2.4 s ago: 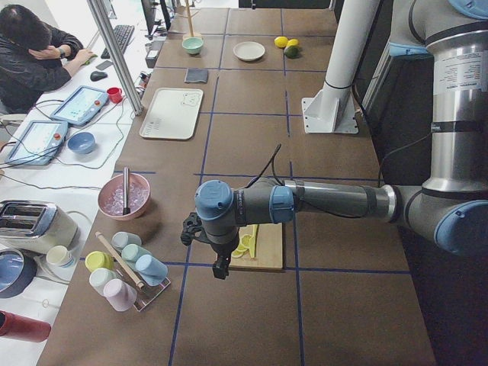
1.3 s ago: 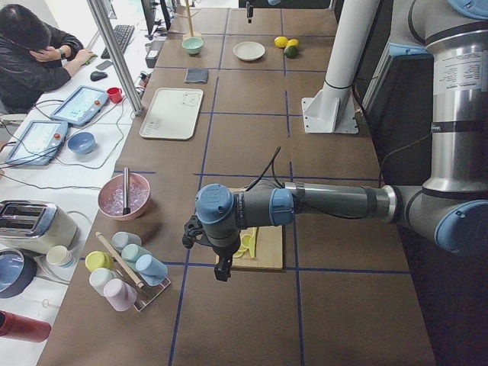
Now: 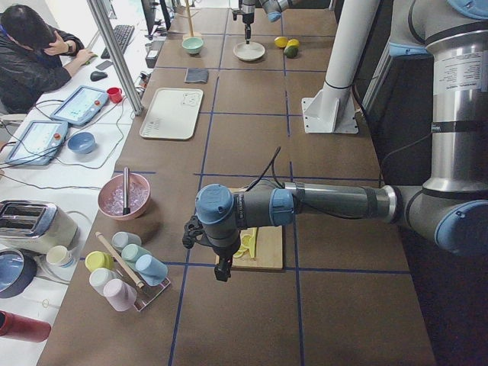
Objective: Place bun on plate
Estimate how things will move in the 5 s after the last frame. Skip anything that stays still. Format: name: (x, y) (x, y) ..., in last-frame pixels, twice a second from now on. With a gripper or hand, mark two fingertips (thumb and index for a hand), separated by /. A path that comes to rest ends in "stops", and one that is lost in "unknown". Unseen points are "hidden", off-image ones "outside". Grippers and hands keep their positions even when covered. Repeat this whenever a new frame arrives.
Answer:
round cream plate: (249, 51) (247, 53) (245, 55) (237, 71) (234, 89) (239, 111) (241, 113) stops
hand on the left: (50, 43)/(53, 32) (57, 53)/(57, 52) (63, 63)/(60, 72) stops
robot's left gripper: (228, 275)/(236, 247) (228, 275)/(236, 247) (227, 275)/(236, 247) (227, 274)/(235, 246) (227, 274)/(235, 246) (227, 275)/(236, 247) (227, 275)/(236, 247) (226, 273)/(235, 245) (220, 268)/(230, 241) (205, 260)/(219, 235) (200, 247)/(213, 223)
robot's right gripper: (247, 42)/(246, 38) (247, 43)/(246, 40) (243, 42)/(243, 42) (235, 50)/(235, 50) (232, 74)/(232, 74) (239, 94)/(239, 94) (240, 97)/(240, 96) (231, 82)/(231, 75) (227, 44)/(224, 35) (240, 11)/(236, 4) outside

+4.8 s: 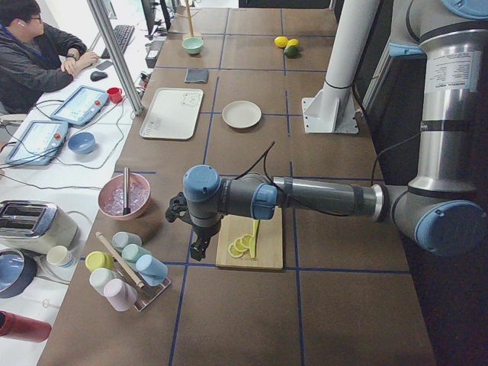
small pale bun: hidden hidden (247, 198) (247, 198) (247, 198) (246, 192) (244, 181) (246, 141) (247, 118) stops
robot's left gripper: (203, 256)/(216, 231) (201, 234)/(215, 211) (217, 207)/(225, 187) (233, 199)/(238, 181) (241, 203)/(245, 186) (245, 204)/(248, 192) (243, 186)/(245, 180) (242, 142)/(243, 137) (247, 115)/(247, 111) (246, 114)/(246, 109) (245, 116)/(245, 106)

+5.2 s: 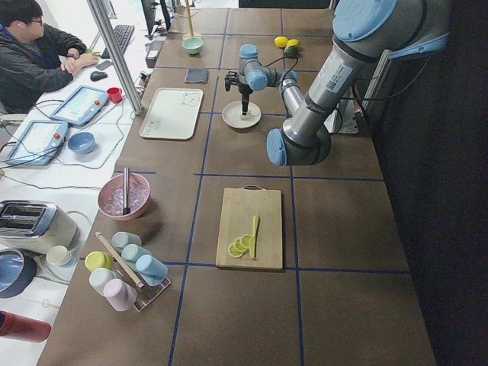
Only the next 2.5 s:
hand on the right: (93, 54)/(99, 59) (93, 54)/(99, 59) (92, 55)/(99, 59) (78, 55)/(84, 58) (49, 54)/(55, 56) (27, 54)/(34, 54)
robot's left gripper: (245, 115)/(245, 103) (238, 125)/(243, 112) (216, 170)/(227, 153) (222, 239)/(230, 213) (232, 270)/(238, 242) (232, 273)/(238, 244)

